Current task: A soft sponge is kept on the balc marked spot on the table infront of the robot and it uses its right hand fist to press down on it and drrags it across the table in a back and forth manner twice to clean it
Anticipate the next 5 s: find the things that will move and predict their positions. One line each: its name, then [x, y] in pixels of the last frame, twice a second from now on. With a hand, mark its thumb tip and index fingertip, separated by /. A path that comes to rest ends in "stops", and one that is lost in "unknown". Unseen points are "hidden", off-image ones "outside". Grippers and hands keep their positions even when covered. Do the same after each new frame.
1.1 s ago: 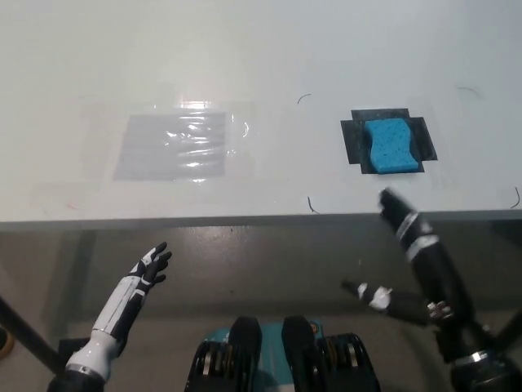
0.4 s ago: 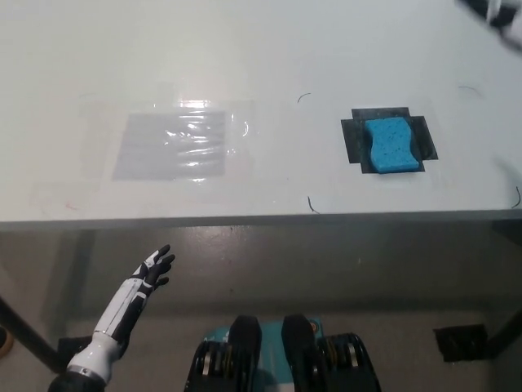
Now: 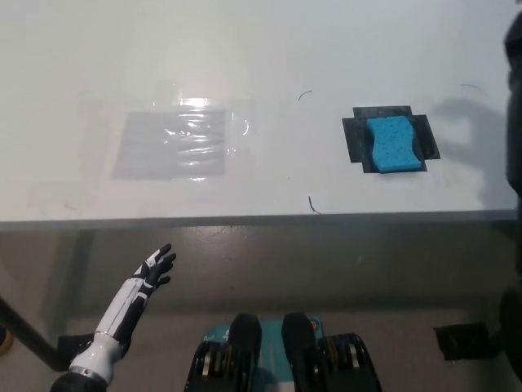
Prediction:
blue sponge: [391, 145] [391, 145] [391, 145] [385, 147] [357, 151] [303, 159] [262, 168] [336, 157] [465, 152] [514, 160] [470, 154]
left hand: [162, 262]/[170, 245] [161, 265]/[168, 248] [161, 275]/[167, 258] [161, 275]/[169, 258] [162, 274]/[170, 257] [161, 273]/[169, 255] [157, 272]/[165, 254] [157, 270]/[164, 253] [155, 269]/[163, 252] stops
right hand: outside outside [365, 69]/[414, 62] [349, 111]/[394, 108] [319, 118]/[364, 114] [260, 131]/[304, 124] [211, 148]/[255, 136] [295, 133]/[338, 123] [443, 127]/[478, 120] [491, 126]/[520, 124] [447, 122]/[491, 123]

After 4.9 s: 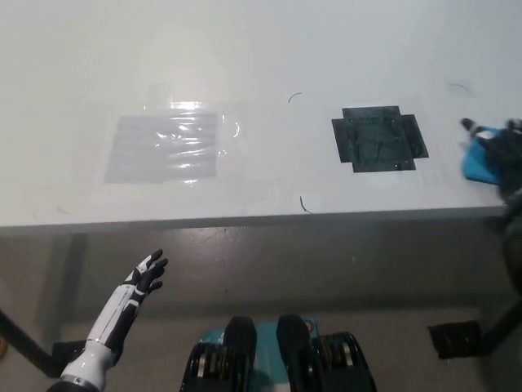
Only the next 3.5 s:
blue sponge: [488, 155] [399, 150] [378, 150] [379, 146] stops
right hand: [463, 122]/[510, 124] [380, 124]/[417, 117] [357, 127]/[392, 115] [357, 84]/[403, 39] [373, 73]/[425, 16] [386, 179]/[443, 97] [359, 289]/[410, 206] [353, 304]/[402, 225]

